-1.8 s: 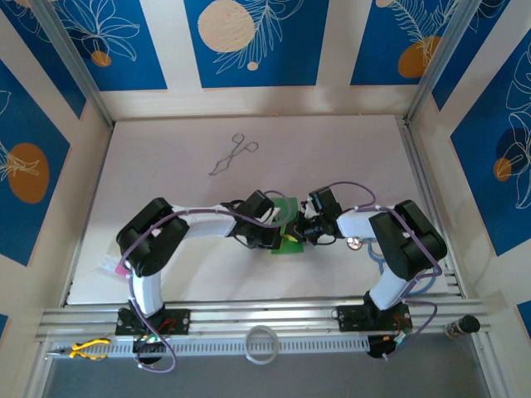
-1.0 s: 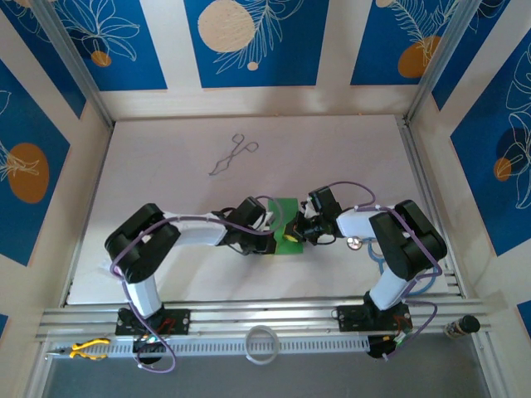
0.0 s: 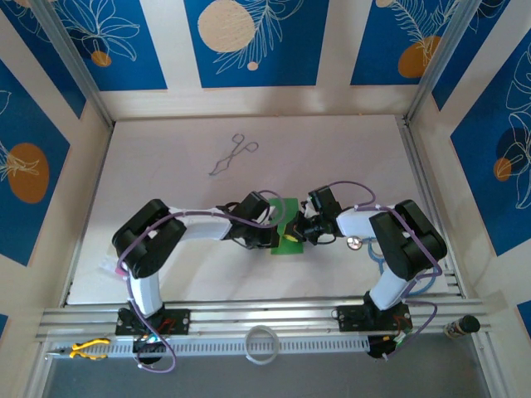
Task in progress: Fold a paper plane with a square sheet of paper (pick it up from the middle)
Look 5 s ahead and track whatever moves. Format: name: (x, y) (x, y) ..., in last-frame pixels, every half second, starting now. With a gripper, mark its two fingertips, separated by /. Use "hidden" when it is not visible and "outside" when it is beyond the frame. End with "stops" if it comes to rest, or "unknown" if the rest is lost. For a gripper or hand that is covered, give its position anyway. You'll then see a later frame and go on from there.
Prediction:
robot's left gripper: (279, 243)/(279, 243) (278, 245)/(278, 245) (278, 245)/(278, 245) (278, 245)/(279, 245) (278, 245)/(279, 245) (278, 245)/(278, 245) (293, 232)/(293, 232) (290, 239)/(290, 239) (282, 246)/(282, 246) (273, 253)/(274, 253) (282, 241)/(282, 240)
robot's right gripper: (290, 230)/(290, 230) (290, 217)/(290, 217) (291, 227)/(291, 227) (306, 215)/(306, 215) (293, 223)/(293, 223) (299, 225)/(299, 225) stops

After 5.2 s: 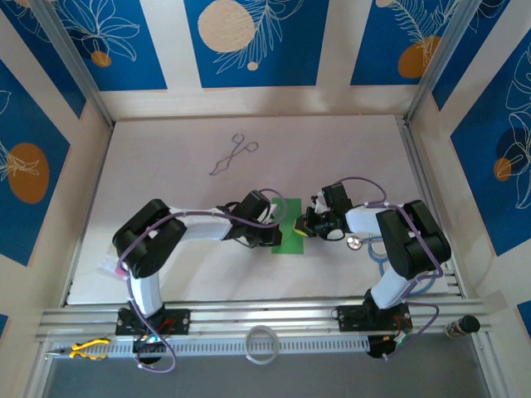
robot's left gripper: (283, 242)/(283, 242) (282, 243)/(282, 243) (282, 243)/(282, 243) (283, 243)/(283, 243) (285, 232)/(286, 231) (280, 233)/(281, 233) (280, 234)/(281, 234) (281, 234)/(281, 234) (281, 234)/(281, 234) (280, 234)/(281, 234) (273, 220)/(277, 220)
robot's right gripper: (300, 224)/(300, 224) (290, 224)/(290, 224) (301, 220)/(301, 220) (308, 214)/(308, 214) (303, 224)/(308, 227) (301, 238)/(309, 243) (300, 239)/(308, 244) (293, 224)/(302, 230) (295, 220)/(303, 225) (298, 218)/(300, 219) (303, 212)/(304, 212)

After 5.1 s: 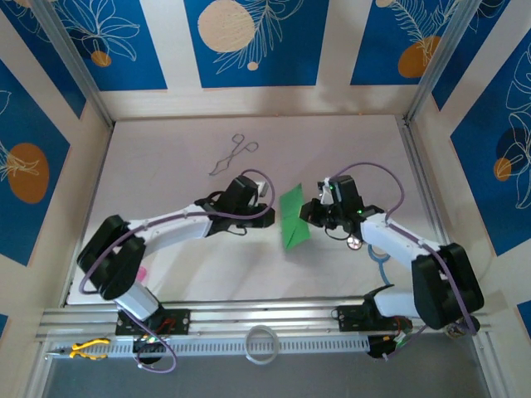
green paper sheet: (294, 217) (311, 205) (313, 209) (296, 219) (284, 226) stops
robot's left gripper: (269, 215)/(274, 215) (242, 206)/(250, 205) (220, 205)/(230, 203) (201, 205)/(211, 202) (208, 212)/(221, 209) (224, 210)/(245, 207) (209, 209)/(236, 202) (227, 216)/(247, 209) (251, 221)/(261, 216) (261, 220)/(270, 216) (263, 223)/(271, 218)
robot's right gripper: (307, 208)/(308, 208) (325, 199)/(326, 199) (327, 196)/(327, 196) (286, 211)/(288, 210) (277, 208)/(290, 209) (302, 217)/(309, 220) (301, 216)/(307, 218) (301, 223)/(303, 223) (301, 223)/(302, 224) (300, 225)/(301, 225) (297, 219)/(298, 219)

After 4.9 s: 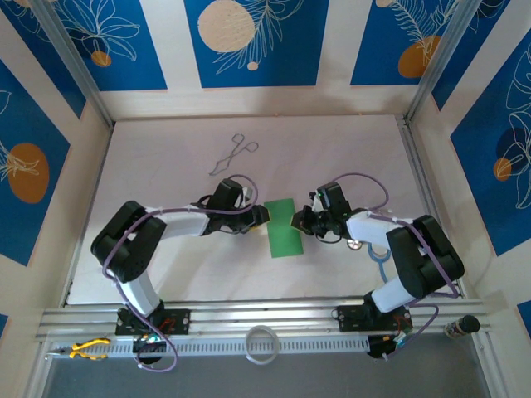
robot's left gripper: (262, 223)/(271, 218) (263, 224)/(272, 219) (265, 228)/(273, 224) (268, 229)/(276, 225) (273, 225)/(281, 221) (274, 223)/(276, 222) (271, 221)/(272, 220) (270, 220)/(271, 220) (269, 221)/(269, 221) (268, 221)/(269, 220) (263, 221)/(270, 217)
robot's right gripper: (297, 219)/(299, 219) (297, 226)/(298, 226) (296, 225)/(297, 226) (296, 225)/(297, 226) (296, 225)/(297, 226) (295, 225)/(297, 226) (291, 213)/(303, 216) (269, 246)/(285, 230) (274, 242)/(283, 232) (278, 239)/(282, 234) (281, 236)/(281, 236)

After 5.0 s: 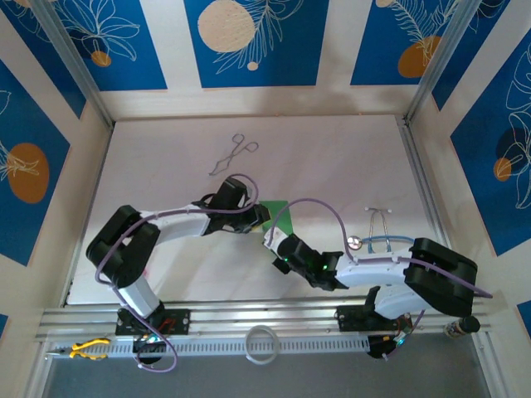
robot's left gripper: (262, 221)/(270, 217) (251, 206)/(262, 201) (267, 207)/(272, 206) (264, 218)/(268, 217) stops
robot's right gripper: (281, 236)/(281, 236) (275, 233)/(275, 233) (269, 234)/(269, 234) (271, 234)/(271, 234) (275, 229)/(275, 229) (279, 230)/(279, 230) stops

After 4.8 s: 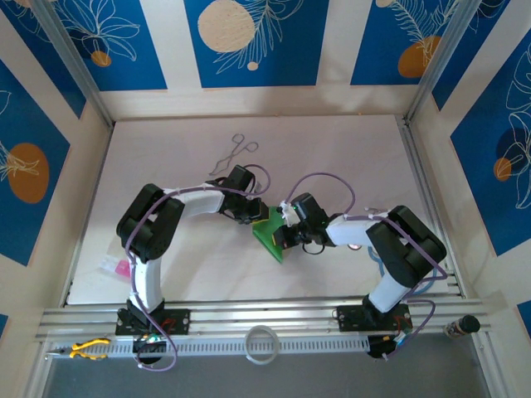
robot's left gripper: (263, 218)/(268, 217) (263, 218)/(268, 217) (259, 208)/(266, 206) (259, 224)/(259, 224) (267, 231)/(267, 231) (269, 234)/(269, 234) stops
robot's right gripper: (279, 232)/(279, 232) (279, 232)/(279, 232) (279, 232)/(279, 232) (279, 232)/(279, 232) (279, 232)/(279, 232) (279, 232)/(279, 232) (278, 232)/(279, 232) (279, 228)/(285, 228) (274, 241)/(275, 241) (273, 244)/(273, 244) (278, 249)/(278, 249)

